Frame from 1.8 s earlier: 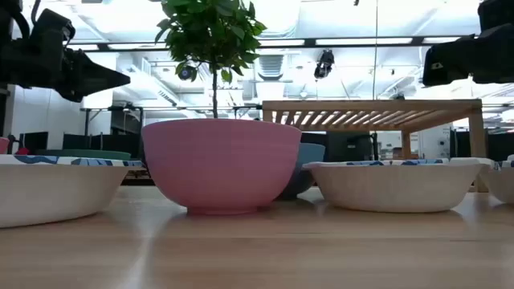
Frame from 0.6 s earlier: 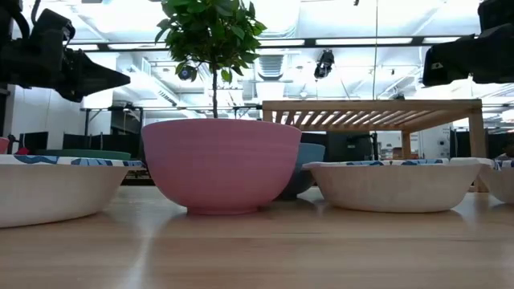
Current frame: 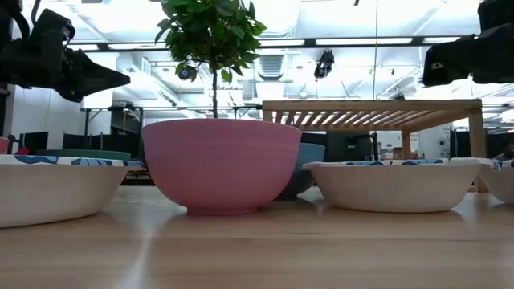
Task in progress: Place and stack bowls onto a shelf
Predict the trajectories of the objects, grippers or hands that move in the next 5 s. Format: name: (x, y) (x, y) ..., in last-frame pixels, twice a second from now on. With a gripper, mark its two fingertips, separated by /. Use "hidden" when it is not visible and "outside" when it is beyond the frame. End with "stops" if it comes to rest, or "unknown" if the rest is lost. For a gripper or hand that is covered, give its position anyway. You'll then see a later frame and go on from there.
robot's left gripper: (128, 80)/(128, 80) (128, 80)/(128, 80) (128, 59)/(128, 59) (130, 57)/(130, 57) (130, 57)/(130, 57) (120, 17)/(120, 17) (118, 18)/(118, 18) (118, 28)/(118, 28) (118, 32)/(118, 32) (121, 38)/(121, 38) (122, 39)/(122, 39)
robot's right gripper: (434, 66)/(434, 66) (434, 66)/(434, 66) (424, 20)/(424, 20) outside (361, 13)/(361, 13) outside outside (254, 72)/(254, 72) (220, 91)/(220, 91) (181, 69)/(181, 69) (176, 58)/(177, 59)

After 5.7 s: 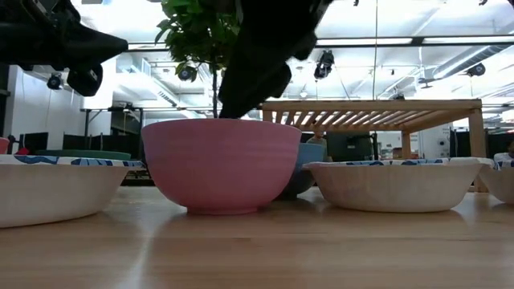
pink bowl: (222, 166) (224, 156) (227, 146) (234, 45) (271, 42) (315, 70) (313, 86) (310, 91) stops
robot's left gripper: (125, 46)/(125, 46) (127, 50)/(127, 50) (127, 51)/(127, 51) (128, 51)/(128, 51) (128, 53)/(128, 53) (130, 58)/(130, 58) stops
robot's right gripper: (234, 102)/(233, 119) (236, 137)/(236, 142) (232, 117)/(232, 117) outside (312, 1)/(312, 1) (320, 58)/(320, 58) (304, 77)/(304, 77) (303, 82)/(303, 82) (302, 77)/(306, 79) (297, 30)/(302, 37) outside

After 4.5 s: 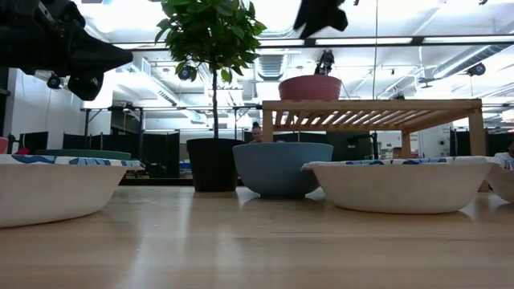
white paper bowl with blue pattern: (400, 185) (400, 185) (400, 185) (400, 185) (397, 185) (393, 164) (301, 65) (320, 24) (324, 5) (346, 27) (389, 69)
robot's left gripper: (130, 58)/(130, 58) (130, 58)/(130, 58) (130, 59)/(130, 59) (132, 67)/(132, 67) (133, 68)/(133, 68) stops
robot's right gripper: (297, 30)/(302, 37) outside (352, 134)/(365, 139) (354, 160)/(366, 163) (340, 180)/(354, 182) (339, 164)/(343, 165) outside outside outside (337, 13)/(338, 13) (383, 62)/(384, 61)

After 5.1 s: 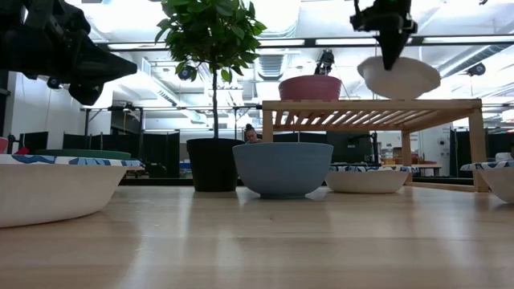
white paper bowl with blue pattern: (398, 78) (401, 87) (394, 91) stops
robot's left gripper: (135, 70)/(135, 70) (135, 70)/(135, 70) (135, 70)/(135, 70) (129, 64)/(129, 64) (123, 42)/(123, 42) (136, 42)/(136, 42) (122, 86)/(122, 86) (96, 121)/(96, 121) (92, 136)/(97, 137) (98, 148)/(109, 152) (102, 163)/(108, 167)
robot's right gripper: (389, 68)/(390, 68) (392, 83)/(392, 83) (381, 86)/(384, 86) (365, 60)/(371, 62) outside outside outside outside outside outside outside

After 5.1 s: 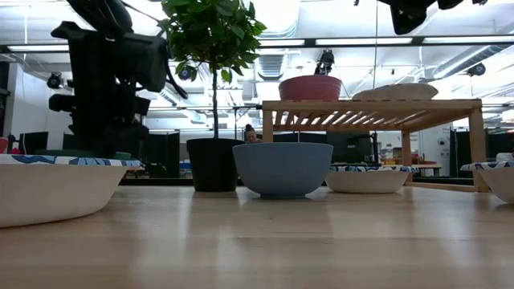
green bowl: (83, 173) (78, 159) (126, 74) (219, 20) (267, 6) (290, 8) (307, 18) (308, 30) (302, 43) (300, 56) (303, 66)
robot's left gripper: (102, 165)/(106, 168) (108, 151)/(108, 151) (130, 53)/(130, 53) outside outside outside (314, 13)/(314, 13) (315, 27)/(315, 27) (315, 33)/(315, 33) (311, 44)/(311, 44) (317, 64)/(317, 64)

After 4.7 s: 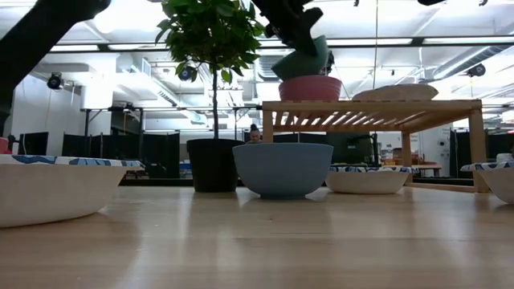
green bowl: (301, 62) (304, 69) (306, 77) (307, 79) (307, 79) (307, 80) (307, 81) (307, 83) (307, 87) stops
robot's left gripper: (314, 53)/(314, 53) (317, 64)/(317, 64) (314, 61)/(320, 62) (315, 39)/(323, 38) (319, 59)/(325, 58) (320, 52)/(327, 51) (322, 49)/(323, 49) (322, 59)/(322, 59) (321, 66)/(321, 66) (322, 17)/(322, 17) outside

